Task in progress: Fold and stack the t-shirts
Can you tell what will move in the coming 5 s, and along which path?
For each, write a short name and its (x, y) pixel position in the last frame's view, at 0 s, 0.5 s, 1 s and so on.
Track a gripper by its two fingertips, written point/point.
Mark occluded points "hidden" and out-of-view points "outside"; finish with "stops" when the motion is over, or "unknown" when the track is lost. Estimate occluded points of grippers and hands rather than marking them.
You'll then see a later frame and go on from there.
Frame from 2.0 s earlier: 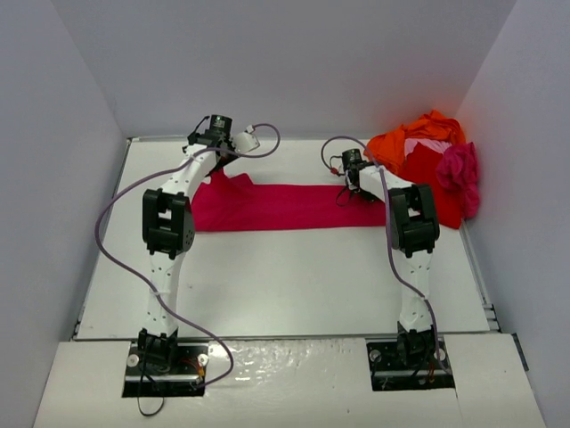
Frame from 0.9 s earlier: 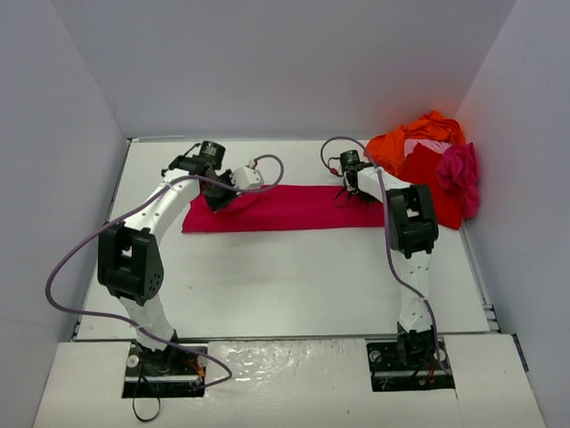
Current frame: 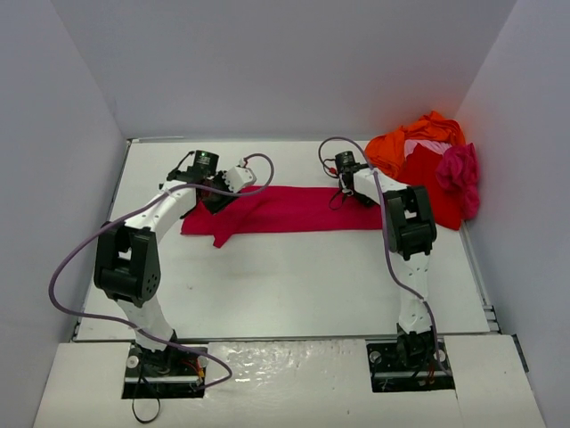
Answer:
left gripper: (211, 212)/(216, 212) (213, 209)/(218, 209) (220, 202)/(227, 202) (222, 205)/(229, 205) (219, 199)/(224, 199) (219, 196)/(226, 196) (224, 204)/(233, 205) (222, 201)/(230, 203) (222, 201)/(231, 205) stops
right gripper: (363, 205)/(372, 204) (352, 204)/(361, 203) (348, 211)/(358, 210) stops

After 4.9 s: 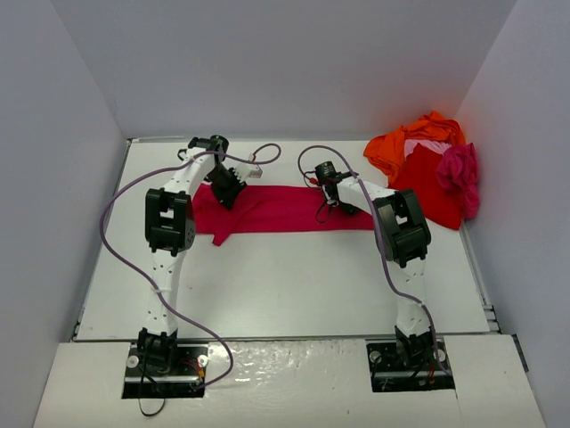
left gripper: (224, 205)/(231, 209) (223, 203)/(230, 206) (223, 200)/(230, 204) (223, 197)/(230, 200) (224, 196)/(231, 198) (225, 193)/(232, 195) (226, 189)/(233, 192) (228, 188)/(237, 191) (228, 183)/(238, 183) (226, 206)/(235, 207) (229, 211)/(235, 213)
right gripper: (348, 213)/(358, 211) (348, 213)/(358, 211) (348, 213)/(358, 211) (348, 213)/(358, 211) (348, 213)/(358, 211) (348, 213)/(358, 211) (348, 213)/(358, 211) (348, 213)/(358, 211) (348, 208)/(357, 206) (352, 202)/(362, 201) (356, 216)/(366, 214)

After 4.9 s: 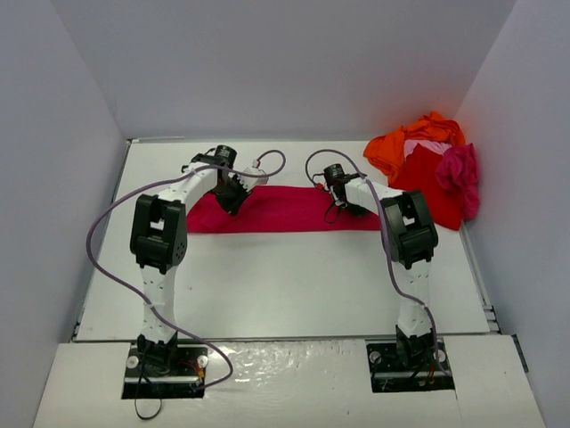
crimson t-shirt: (281, 210) (281, 205) (275, 213) (269, 221) (264, 228) (264, 228) (264, 229) stops
left gripper: (229, 212)/(235, 214) (227, 204)/(232, 206) (224, 200)/(229, 202) (220, 196)/(226, 197) (217, 192)/(223, 193) (219, 178)/(224, 179) (223, 182)/(229, 184) (213, 185)/(220, 186) (201, 188)/(209, 187) (211, 190)/(218, 189) (222, 192)/(227, 192)
right gripper: (355, 215)/(366, 213) (357, 222)/(368, 220) (346, 228)/(356, 225) (334, 234)/(344, 230) (324, 240)/(333, 235) (338, 228)/(346, 223) (337, 230)/(346, 224) (337, 228)/(346, 223) (337, 226)/(346, 221) (334, 234)/(344, 228) (332, 242)/(342, 236)

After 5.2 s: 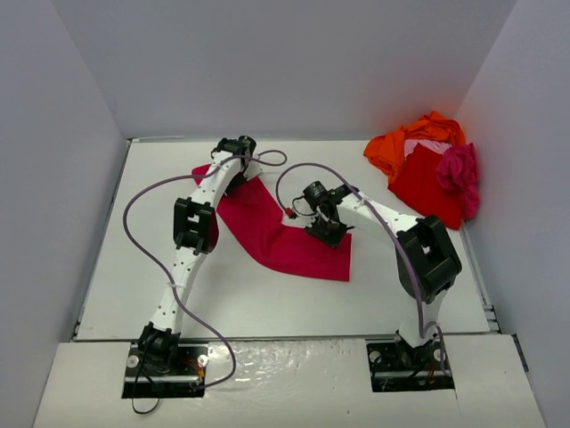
crimson t-shirt: (269, 229) (267, 234) (265, 240) (265, 242) (265, 243) (265, 243) (265, 243) (264, 241) (262, 234) (261, 218) (247, 230)
left gripper: (226, 193)/(232, 193) (227, 191)/(232, 191) (227, 190)/(232, 190) (223, 179)/(231, 179) (208, 173)/(218, 175) (171, 170)/(182, 170) (128, 169)/(142, 167) (130, 187)/(145, 185) (131, 196)/(146, 194) stops
right gripper: (331, 246)/(341, 239) (324, 272)/(333, 266) (315, 300)/(325, 296) (312, 269)/(324, 266) (300, 239)/(312, 236) (282, 227)/(293, 225) (262, 226)/(274, 224) (240, 241)/(253, 238) (235, 240)/(248, 236) (239, 228)/(249, 222) (226, 250)/(234, 235)

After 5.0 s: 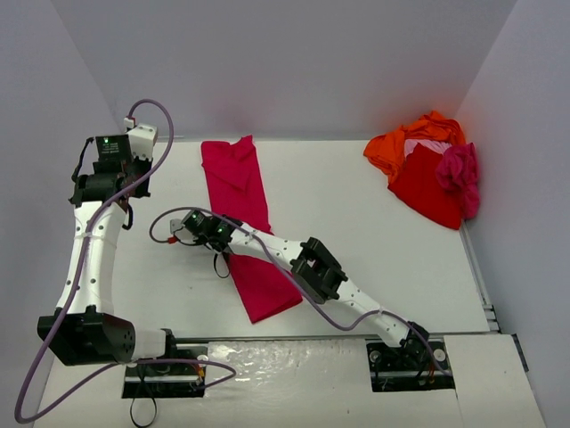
crimson t-shirt: (247, 230) (239, 236) (239, 236) (239, 236) (242, 237) (250, 239) (258, 237) stops
left gripper: (134, 197)/(149, 195) (135, 198)/(151, 196) (157, 175)/(170, 176) (199, 182)/(208, 185) (210, 187)/(217, 189) (224, 184)/(231, 186) (237, 180)/(244, 182) (234, 179)/(241, 181) (230, 178)/(237, 180) (213, 145)/(224, 151) (215, 187)/(227, 195)
right gripper: (226, 250)/(234, 235) (216, 239)/(221, 207) (279, 206)/(290, 210) (291, 231)/(305, 231) (283, 256)/(297, 253) (276, 265)/(289, 262) (267, 297)/(278, 293) (269, 322)/(280, 320) (273, 330)/(286, 328) (271, 291)/(288, 288) (299, 277)/(319, 279)

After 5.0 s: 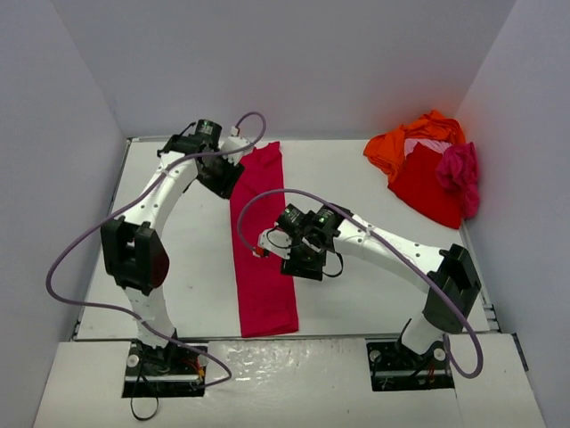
left gripper: (215, 190)/(227, 198) (215, 233)/(229, 238) (216, 279)/(231, 282) (224, 294)/(239, 296) (248, 305)/(270, 306) (261, 317)/(288, 319) (263, 326)/(291, 327) (269, 333)/(299, 330) (271, 335)/(302, 333) (273, 335)/(303, 335) (274, 335)/(305, 338)
right gripper: (301, 276)/(321, 278) (310, 249)/(328, 263) (319, 219)/(337, 247) (318, 222)/(334, 253) (323, 219)/(339, 250) (334, 212)/(347, 245) (334, 212)/(347, 246) (333, 208)/(347, 241) stops

